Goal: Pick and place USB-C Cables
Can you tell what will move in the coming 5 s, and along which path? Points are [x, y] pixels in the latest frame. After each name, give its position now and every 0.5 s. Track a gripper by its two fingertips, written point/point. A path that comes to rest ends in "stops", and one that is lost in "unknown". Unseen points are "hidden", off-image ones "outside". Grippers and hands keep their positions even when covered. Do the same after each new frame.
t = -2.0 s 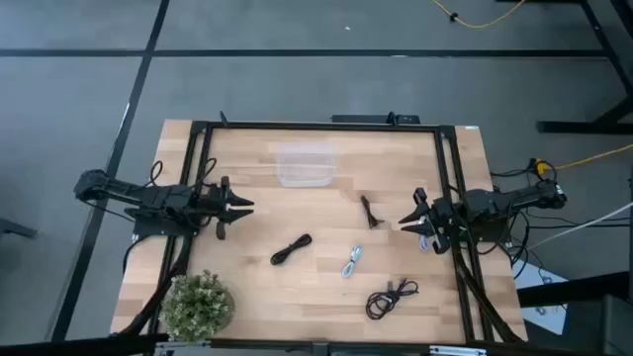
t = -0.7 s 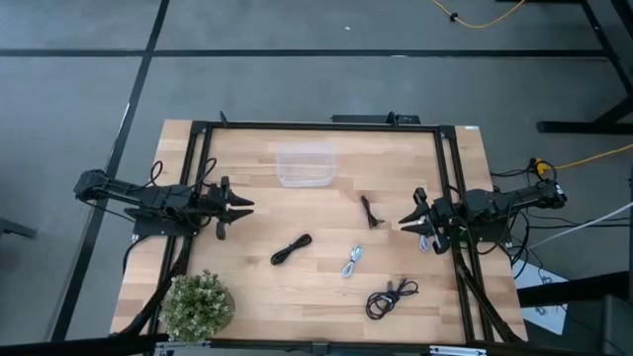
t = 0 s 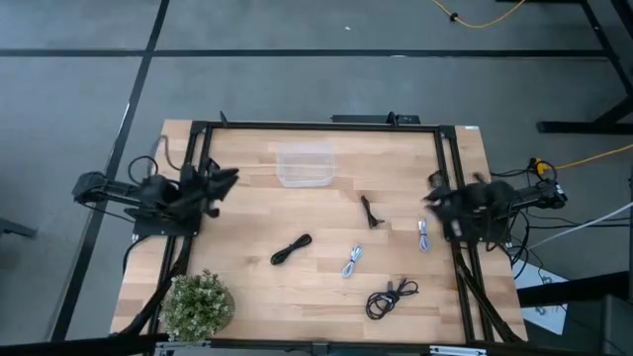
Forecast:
pale lavender bundled cable: [422, 235] [422, 235] [422, 235] [422, 235] [422, 235] hidden hidden hidden hidden [317, 160] [309, 174]
robot's left gripper: [237, 172]/[237, 178] [276, 170]/[277, 178] [298, 182]/[299, 189] [298, 181]/[299, 188] [298, 181]/[299, 188] [298, 181]/[299, 188] [298, 181]/[299, 188] [298, 181]/[299, 188] [293, 173]/[295, 181] [291, 180]/[293, 188] [291, 181]/[292, 188]
robot's right gripper: [431, 204]/[429, 197] [411, 179]/[412, 173] [405, 209]/[408, 205] [417, 231]/[421, 229] [419, 231]/[424, 230] [420, 239]/[425, 238] [418, 239]/[422, 239] [396, 219]/[396, 219] [338, 167]/[338, 167] [317, 166]/[318, 165] [330, 168]/[332, 164]

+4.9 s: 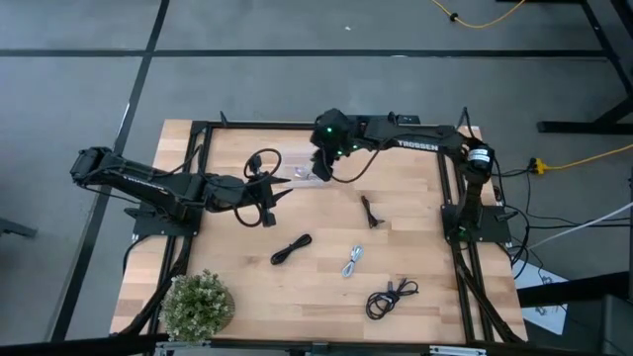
robot's right gripper: [314, 161]/[315, 157] [377, 194]/[380, 190] [363, 208]/[366, 204] [365, 215]/[369, 212] [365, 216]/[367, 214] [360, 211]/[360, 211] [352, 214]/[352, 213] [348, 216]/[348, 215] [347, 216]/[347, 215] [345, 213]/[348, 208] [346, 223]/[352, 210]

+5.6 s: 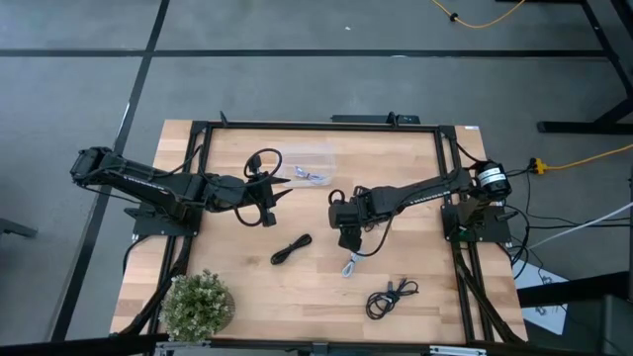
thin dark bundled cable: [369, 215] hidden hidden hidden hidden hidden [328, 178] [308, 158] [314, 167] stops
robot's right gripper: [345, 227]/[349, 213] [383, 224]/[388, 211] [367, 225]/[371, 212] [369, 226]/[374, 214] [368, 229]/[375, 218] [359, 216]/[360, 214] [341, 174]/[341, 173] [316, 160]/[316, 159] [315, 166]/[317, 156] [370, 196]/[375, 187] [389, 247]/[392, 235]

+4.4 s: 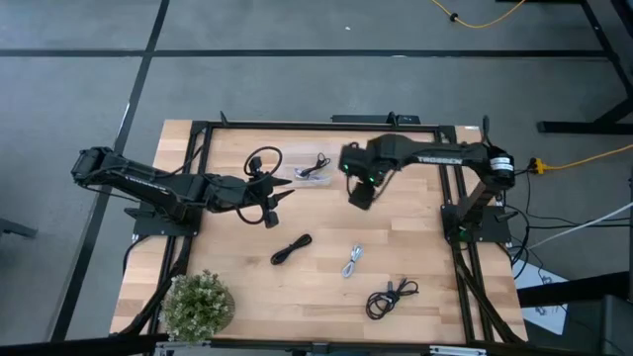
large black coiled cable: [391, 299] [391, 299] [391, 299] [391, 299] [391, 301] [386, 280] [370, 222] [340, 162] [313, 136] [303, 156] [299, 165]
robot's left gripper: [292, 182]/[295, 189] [293, 183]/[295, 190] [296, 188]/[299, 195] [297, 193]/[299, 199] [297, 193]/[299, 199] [297, 192]/[299, 199] [297, 193]/[300, 199] [296, 201]/[298, 208] stops
robot's right gripper: [363, 192]/[367, 183] [388, 236]/[392, 224] [395, 284]/[399, 272] [408, 298]/[411, 287] [405, 298]/[407, 286] [404, 287]/[405, 286] [382, 228]/[382, 227] [376, 153]/[376, 153] [319, 148]/[319, 147] [310, 164]/[311, 161] [329, 172]/[333, 165]

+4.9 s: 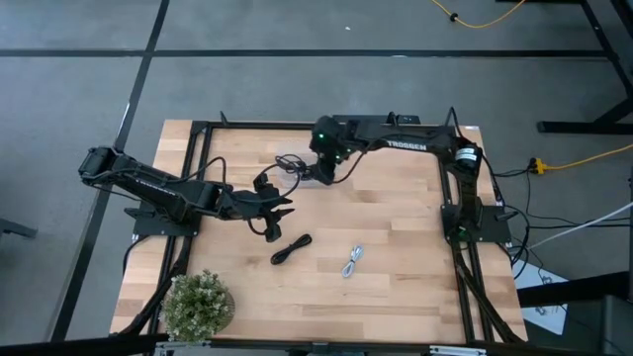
white bundled cable: [352, 261] [352, 261] [352, 261] [352, 261] [348, 243] [338, 198] [328, 153] [320, 120] [318, 121] [315, 144] [313, 159]
robot's right gripper: [318, 167]/[321, 160] [372, 199]/[375, 190] [391, 230]/[392, 220] [357, 260]/[353, 251] [356, 266]/[351, 257] [345, 242]/[344, 240] [336, 162]/[337, 160] [314, 114]/[315, 112] [323, 125]/[324, 124] [309, 143]/[311, 138] [322, 151]/[324, 145]

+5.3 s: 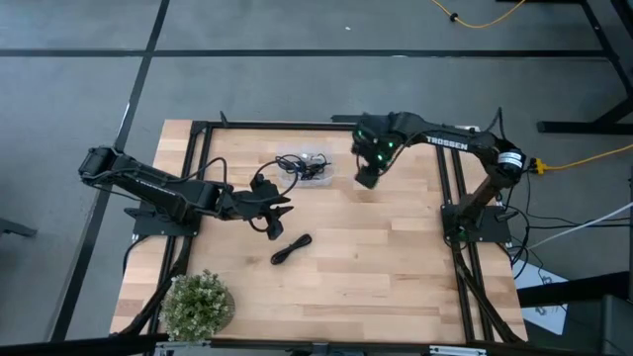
robot's left gripper: [291, 201]/[294, 207] [298, 233]/[301, 238] [288, 250]/[291, 256] [285, 257]/[288, 262] [285, 258]/[286, 260] [293, 249]/[293, 249] [291, 243]/[293, 246] [293, 239]/[296, 246] [291, 237]/[293, 245] [291, 238]/[291, 240] [300, 203]/[301, 205]
robot's right gripper: [360, 181]/[363, 175] [382, 209]/[385, 203] [380, 213]/[382, 206] [376, 213]/[378, 206] stops

